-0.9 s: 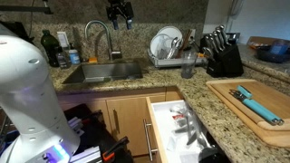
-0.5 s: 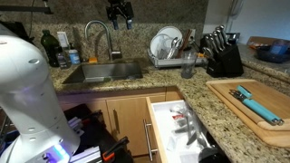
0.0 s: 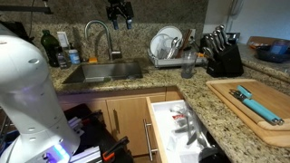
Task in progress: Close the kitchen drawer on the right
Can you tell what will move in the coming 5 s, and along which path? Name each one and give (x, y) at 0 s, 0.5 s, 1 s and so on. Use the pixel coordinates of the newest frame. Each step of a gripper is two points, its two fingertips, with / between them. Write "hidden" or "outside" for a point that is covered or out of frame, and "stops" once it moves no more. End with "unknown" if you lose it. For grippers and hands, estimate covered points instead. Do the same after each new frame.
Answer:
black two-finger gripper: (116, 29)/(130, 29) (104, 62)/(117, 63) (106, 75)/(118, 77) (110, 86)/(120, 88) (115, 92)/(126, 93) (120, 103)/(131, 103) (128, 108)/(138, 110) (137, 112)/(144, 117) (142, 114)/(147, 119) (143, 114)/(148, 120) (145, 117)/(149, 124)

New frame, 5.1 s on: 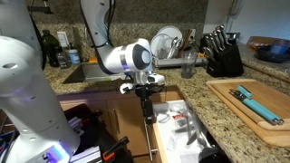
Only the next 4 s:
wooden drawer with metal handle: (178, 134) (191, 134) (202, 137) (203, 137) (204, 136) (204, 136) (207, 136) (211, 135) (211, 135)
black two-finger gripper: (145, 117)/(150, 124) (161, 115)/(165, 122) (183, 100)/(188, 106) (182, 106)/(188, 113) (181, 113)/(187, 119) (178, 116)/(183, 123) (181, 119)/(187, 125) (181, 121)/(187, 127) (175, 120)/(181, 126)

